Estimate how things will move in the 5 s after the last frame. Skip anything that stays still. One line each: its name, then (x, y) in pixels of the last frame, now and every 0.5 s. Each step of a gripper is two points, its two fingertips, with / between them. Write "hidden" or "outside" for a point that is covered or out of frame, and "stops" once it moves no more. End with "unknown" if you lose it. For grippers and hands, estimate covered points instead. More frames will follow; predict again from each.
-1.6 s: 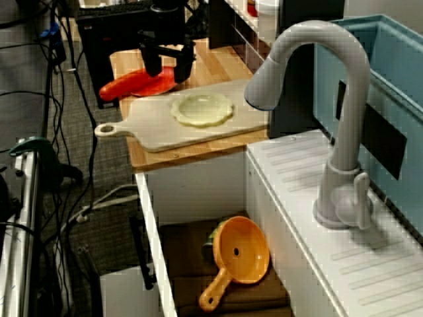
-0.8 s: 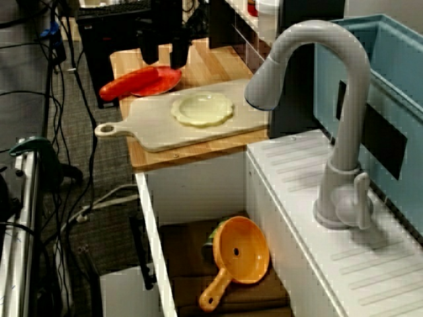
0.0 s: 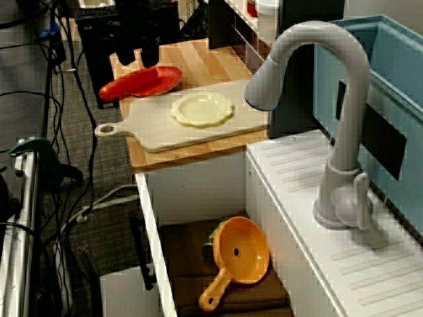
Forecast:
red toy sausage: (129, 83) (129, 83) (129, 83) (129, 83) (128, 83) (127, 83) (130, 85) (136, 77) (141, 70) (146, 64) (150, 65)
red plate: (155, 81) (155, 81) (155, 81) (155, 81) (154, 80) (154, 80) (158, 79) (164, 79) (169, 79) (174, 79) (174, 79)
black robot gripper: (127, 64)/(150, 67) (125, 65)/(148, 67) (124, 66)/(146, 68) (122, 67)/(144, 69) (123, 71)/(146, 75) (124, 77)/(149, 83) (128, 79)/(148, 88) (133, 73)/(153, 81) (138, 67)/(158, 75) (143, 61)/(164, 70) (147, 61)/(169, 69)

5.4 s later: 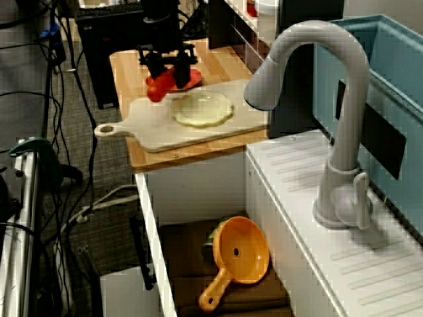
red toy sausage: (164, 84) (178, 89) (194, 95) (206, 101) (204, 101) (200, 98) stops
black robot gripper: (159, 81)/(182, 88) (173, 87)/(196, 93) (188, 94)/(212, 99) (199, 100)/(224, 104) (197, 98)/(223, 103) (191, 92)/(220, 97) (190, 83)/(217, 87) (190, 77)/(222, 77) (183, 75)/(212, 75) (174, 70)/(199, 72) (176, 67)/(196, 73)

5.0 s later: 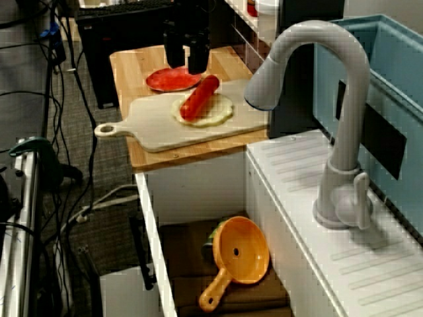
red toy sausage: (200, 98) (200, 98) (200, 98) (200, 98) (200, 98) (200, 98) (200, 98) (196, 98) (195, 85) (192, 74) (186, 58)
black robot gripper: (176, 67)/(196, 73) (163, 80)/(183, 88) (161, 89)/(184, 95) (173, 89)/(198, 93) (179, 90)/(204, 94) (183, 96)/(207, 99) (183, 102)/(208, 107) (180, 105)/(201, 114) (176, 91)/(198, 102) (173, 79)/(195, 89) (168, 62)/(189, 72)

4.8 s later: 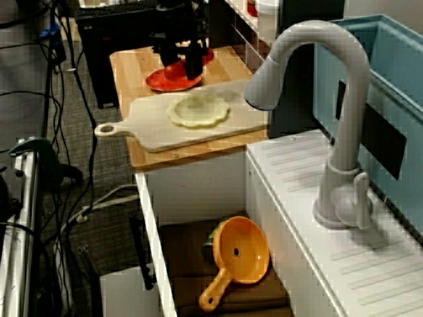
red toy sausage: (189, 65) (180, 48) (177, 46) (173, 54) (171, 60) (170, 65) (175, 72) stops
black robot gripper: (171, 69)/(192, 79) (164, 52)/(185, 61) (161, 50)/(182, 59) (156, 59)/(177, 68) (154, 65)/(175, 74) (153, 70)/(174, 78) (157, 77)/(181, 82) (156, 80)/(181, 84) (157, 79)/(181, 81) (151, 74)/(175, 76) (145, 69)/(169, 70)

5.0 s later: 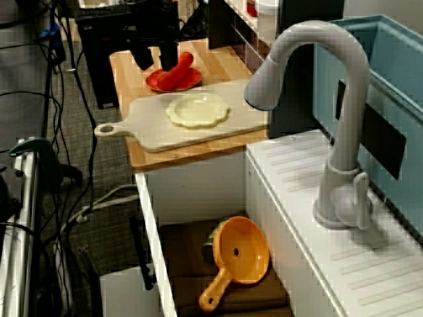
pale yellow scalloped plate: (198, 110) (198, 110) (198, 110) (198, 110) (198, 110) (198, 110) (198, 110) (200, 110) (205, 110) (211, 108) (216, 107)
black robot gripper: (145, 69)/(169, 70) (131, 77)/(150, 81) (122, 87)/(135, 94) (125, 106)/(139, 117) (132, 120)/(145, 133) (141, 122)/(154, 136) (148, 120)/(162, 135) (155, 117)/(169, 133) (160, 116)/(174, 132) (165, 114)/(181, 130) (170, 112)/(187, 127)

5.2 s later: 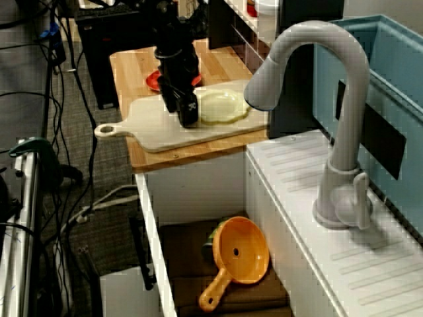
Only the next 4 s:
black robot gripper: (172, 112)/(189, 126) (168, 93)/(186, 104) (174, 71)/(194, 80) (177, 62)/(197, 70) (172, 58)/(192, 66) (168, 59)/(189, 66) (168, 59)/(190, 66) (166, 59)/(188, 66) (163, 59)/(185, 67)

